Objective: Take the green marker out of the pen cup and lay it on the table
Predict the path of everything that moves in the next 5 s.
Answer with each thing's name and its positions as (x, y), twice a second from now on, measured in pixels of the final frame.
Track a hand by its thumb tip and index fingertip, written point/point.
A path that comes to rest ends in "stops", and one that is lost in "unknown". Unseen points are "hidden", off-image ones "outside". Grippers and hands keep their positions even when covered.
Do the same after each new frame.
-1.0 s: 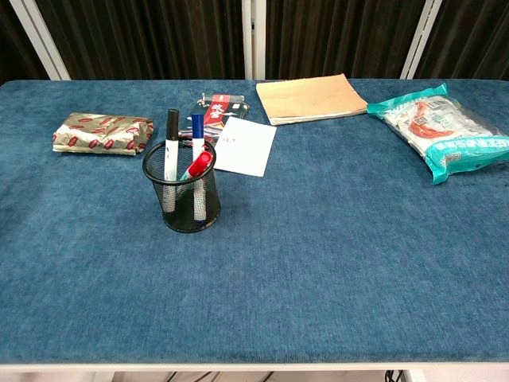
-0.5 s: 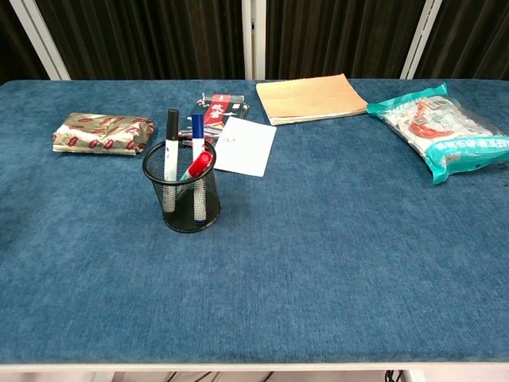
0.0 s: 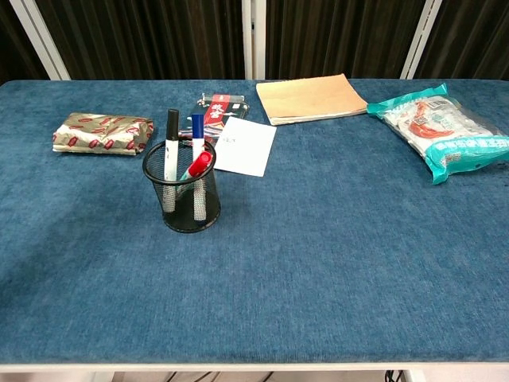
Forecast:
green marker with red cap: (191, 174) (191, 174) (191, 174) (191, 174) (191, 174) (191, 174) (193, 174) (193, 175) (194, 174) (196, 167) (166, 101)
white and black robot hand: outside (78, 133)/(143, 45) (148, 160)/(213, 85) (189, 176)/(239, 127) (195, 177)/(229, 147) (196, 175)/(221, 154) (195, 172)/(212, 155) (196, 172)/(207, 156) (199, 171)/(207, 155) (202, 163)/(208, 146) (159, 88)/(168, 66)

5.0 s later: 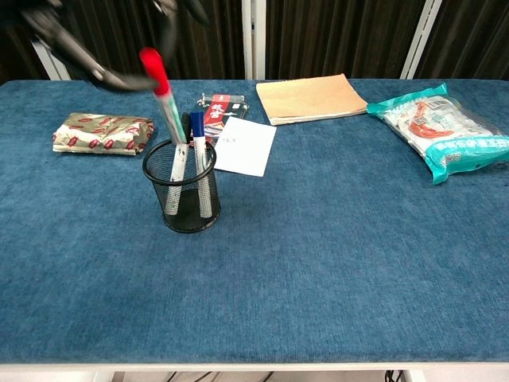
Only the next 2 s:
green marker with red cap: (164, 96) (81, 65) (86, 121) (102, 164) (125, 201)
white and black robot hand: (156, 83)/(165, 60) (70, 48)/(72, 27) (75, 101)/(84, 84) (50, 110)/(70, 65) (18, 102)/(44, 18)

